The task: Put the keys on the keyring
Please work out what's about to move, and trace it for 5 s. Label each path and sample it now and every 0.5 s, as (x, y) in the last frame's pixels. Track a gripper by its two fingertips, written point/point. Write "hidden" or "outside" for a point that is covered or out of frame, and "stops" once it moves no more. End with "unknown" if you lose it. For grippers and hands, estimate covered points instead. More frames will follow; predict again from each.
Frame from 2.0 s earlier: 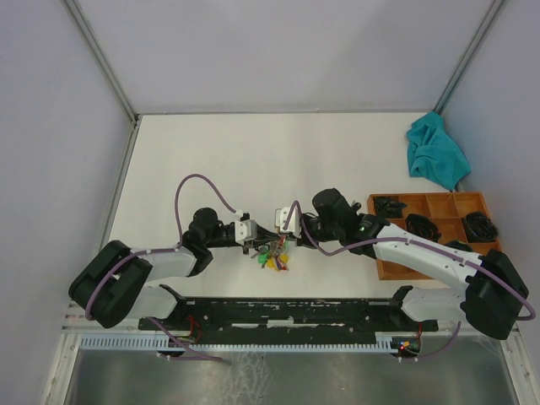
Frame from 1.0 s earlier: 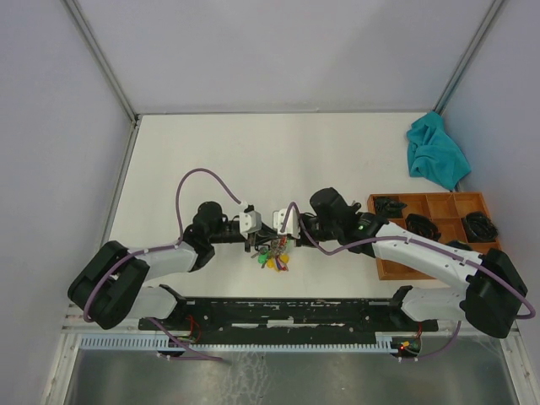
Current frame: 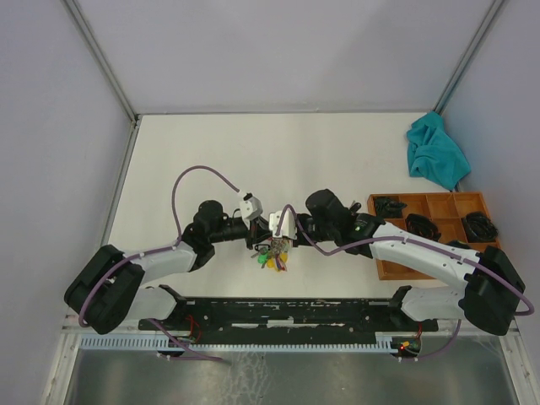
robot's left gripper: (281, 230)/(281, 230) (278, 224)/(278, 224) (273, 218)/(275, 221) (278, 223)/(280, 230) (285, 237)/(285, 241) (287, 239)/(287, 239) (286, 233)/(286, 233) (282, 227)/(282, 227) (280, 223)/(281, 225) (281, 230)/(283, 238) (286, 231)/(287, 237)

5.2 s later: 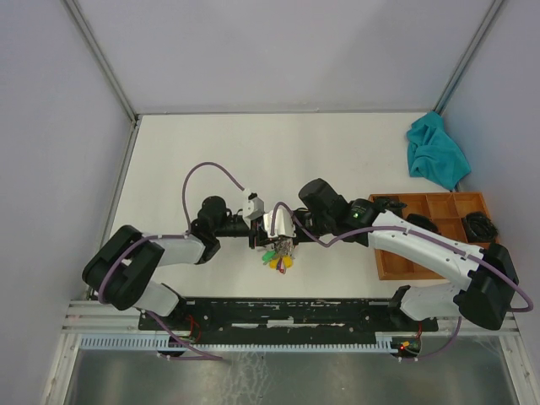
robot's right gripper: (288, 233)/(288, 233) (294, 234)/(294, 234) (294, 241)/(294, 241) (300, 235)/(301, 229) (292, 227)/(294, 219) (292, 228)/(293, 221) (290, 227)/(291, 224) (287, 227)/(287, 225) (288, 232)/(288, 232) stops

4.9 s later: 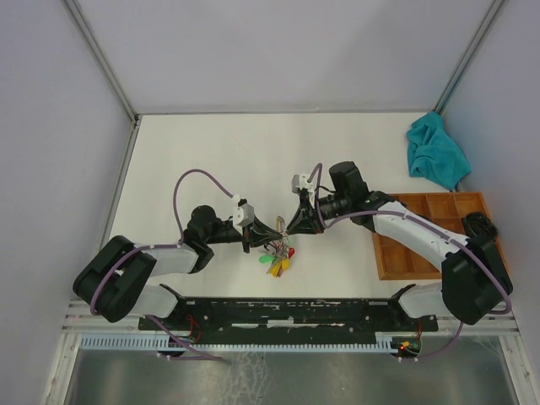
large keyring with colourful tagged keys: (278, 249) (278, 250) (278, 250) (278, 251) (278, 252) (278, 253) (277, 255) (279, 250) (277, 246) (278, 240) (277, 238)
robot's left gripper: (282, 236)/(282, 236) (282, 238)/(282, 238) (282, 239)/(282, 239) (282, 240)/(282, 240) (282, 241)/(282, 241) (282, 241)/(282, 241) (282, 242)/(282, 242) (277, 230)/(279, 235) (275, 213)/(277, 218) (282, 222)/(284, 227) (279, 226)/(280, 231)
robot's right gripper: (287, 231)/(287, 229) (286, 234)/(286, 230) (295, 235)/(295, 231) (290, 238)/(290, 231) (289, 239)/(289, 230) (287, 241)/(287, 231) (287, 235)/(287, 235) (290, 231)/(290, 231) (288, 227)/(288, 227) (287, 219)/(287, 219) (287, 218)/(287, 218)

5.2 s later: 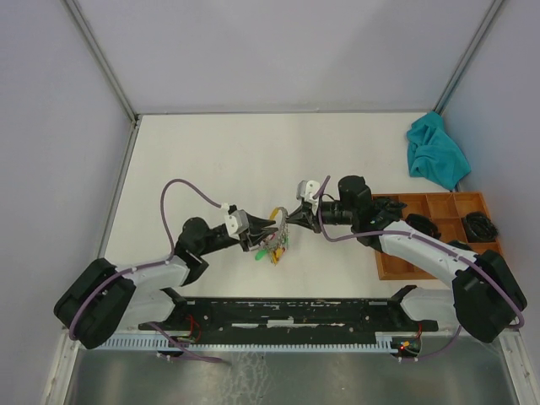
large keyring with colourful tagged keys: (276, 238) (273, 245) (273, 245) (273, 245) (273, 245) (274, 246) (273, 250) stops
robot's left gripper: (276, 223)/(278, 227) (281, 221)/(281, 223) (284, 224)/(284, 226) (284, 223)/(285, 226) (284, 225)/(284, 227) (285, 227)/(286, 229) (286, 231)/(286, 231) (285, 231)/(285, 231) (284, 231)/(284, 231) (284, 228)/(286, 231) (295, 223)/(298, 227)
robot's right gripper: (286, 219)/(286, 219) (285, 225)/(285, 225) (284, 226)/(284, 226) (286, 227)/(286, 227) (286, 228)/(286, 228) (286, 229)/(286, 229) (286, 232)/(286, 231) (289, 237)/(289, 231) (288, 234)/(289, 228) (303, 231)/(307, 223) (316, 223)/(325, 215)

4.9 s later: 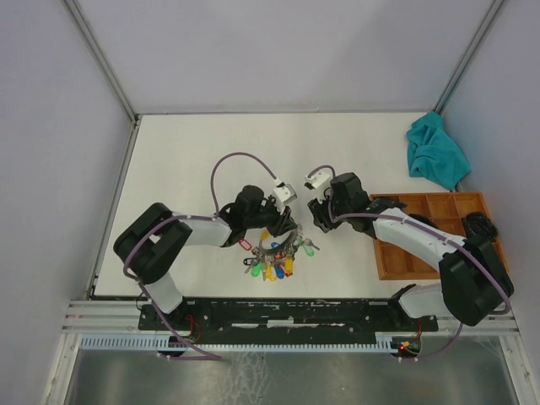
robot's left gripper: (294, 222)/(297, 226) (298, 223)/(300, 227) (298, 226)/(298, 226) (288, 228)/(288, 228) (276, 224)/(279, 227) (269, 222)/(272, 225) (269, 223)/(272, 226) (270, 227)/(273, 229) stops
robot's right gripper: (314, 223)/(323, 215) (316, 220)/(325, 213) (311, 223)/(319, 215) (301, 227)/(307, 218) (295, 231)/(299, 222) (289, 229)/(291, 222) (288, 228)/(290, 225) (288, 231)/(289, 230) stops

